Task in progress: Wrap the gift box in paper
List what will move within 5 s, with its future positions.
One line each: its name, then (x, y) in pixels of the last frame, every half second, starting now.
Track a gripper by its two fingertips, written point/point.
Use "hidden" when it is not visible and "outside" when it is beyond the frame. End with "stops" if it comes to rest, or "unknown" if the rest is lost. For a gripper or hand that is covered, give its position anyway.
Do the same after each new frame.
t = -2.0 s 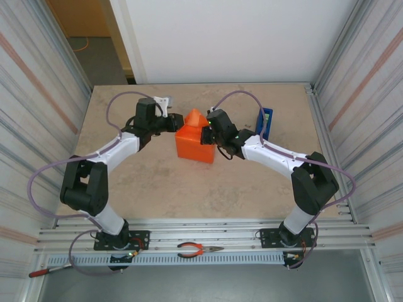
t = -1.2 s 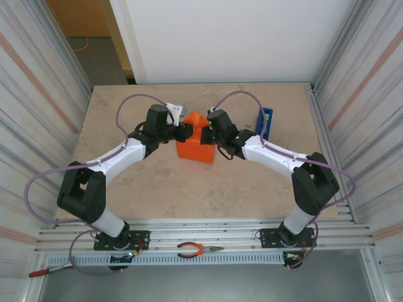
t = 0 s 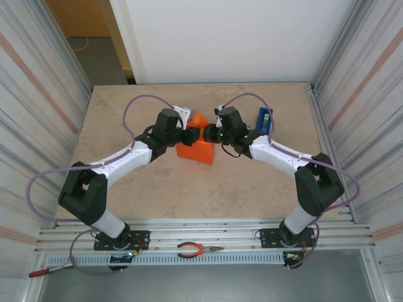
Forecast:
robot's left gripper: (193, 130)/(199, 131) (193, 129)/(199, 131) (193, 128)/(199, 130) (194, 128)/(199, 130) (194, 128)/(199, 130) (194, 128)/(199, 130) (193, 130)/(198, 132) (175, 95)/(180, 95) (189, 110)/(191, 110) (192, 118)/(193, 118) (192, 125)/(192, 125)
robot's right gripper: (204, 132)/(204, 132) (204, 132)/(204, 132) (211, 127)/(211, 127) (213, 108)/(213, 108) (200, 120)/(200, 121) (203, 124)/(203, 124) (202, 128)/(202, 129) stops

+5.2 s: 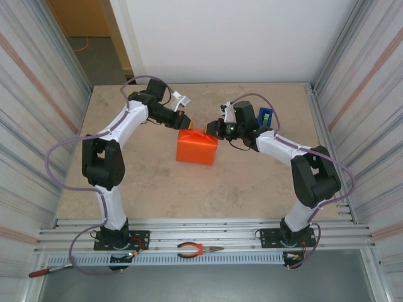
robot's left gripper: (192, 127)/(192, 127) (191, 128)/(191, 128) (189, 134)/(189, 134) (190, 141)/(190, 141) (187, 143)/(188, 143) (188, 143)/(188, 143) (188, 123)/(188, 123) (193, 136)/(193, 136) (189, 142)/(189, 142) stops
robot's right gripper: (205, 130)/(205, 130) (202, 133)/(202, 133) (201, 133)/(201, 133) (200, 133)/(200, 133) (200, 132)/(200, 132) (193, 143)/(193, 143) (193, 143)/(193, 144) (193, 143)/(193, 144) (193, 143)/(193, 143) (193, 143)/(193, 143) (219, 111)/(223, 114)

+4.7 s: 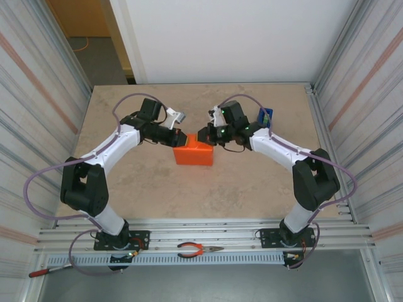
robot's right gripper: (196, 138)/(196, 138) (245, 102)/(251, 109) (266, 118)/(270, 125) (265, 125)/(268, 131) (264, 124)/(266, 129) (263, 124)/(265, 128) (264, 124)/(265, 128) (265, 125)/(266, 128) stops

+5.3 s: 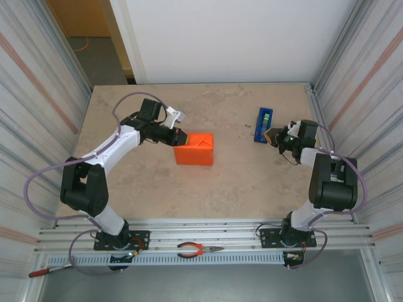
strip of clear tape: (264, 131) (263, 136) (263, 138) (258, 141) (254, 140) (225, 137) (204, 140) (197, 143) (195, 143) stops
robot's right gripper: (264, 133)/(265, 133) (264, 138)/(264, 139) (263, 141)/(263, 141) (258, 141)/(258, 141) (253, 136)/(253, 136) (225, 128)/(225, 128) (202, 136)/(202, 137) (197, 138)/(197, 139) (195, 139)/(195, 139) (195, 142)/(195, 142) (195, 143)/(195, 143)

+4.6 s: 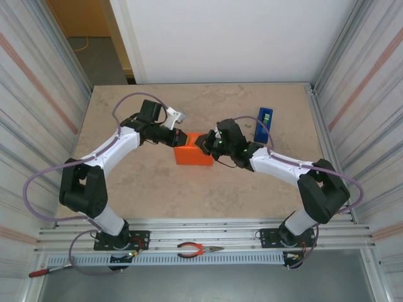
robot's left gripper: (189, 141)/(189, 141) (189, 141)/(189, 141) (189, 141)/(189, 141) (193, 132)/(194, 132) (195, 137)/(196, 137) (196, 132)/(196, 132) (200, 133)/(200, 133) (193, 128)/(193, 128) (191, 140)/(191, 140) (190, 144)/(191, 144) (190, 144)/(191, 144)

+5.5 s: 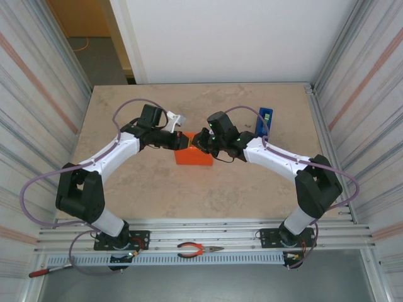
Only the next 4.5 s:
robot's right gripper: (193, 143)/(194, 144) (192, 142)/(195, 144) (192, 141)/(195, 144) (192, 141)/(195, 144) (191, 141)/(196, 144) (191, 140)/(196, 144) (190, 139)/(196, 144) (191, 140)/(197, 145) (199, 126)/(199, 126) (193, 130)/(193, 130)

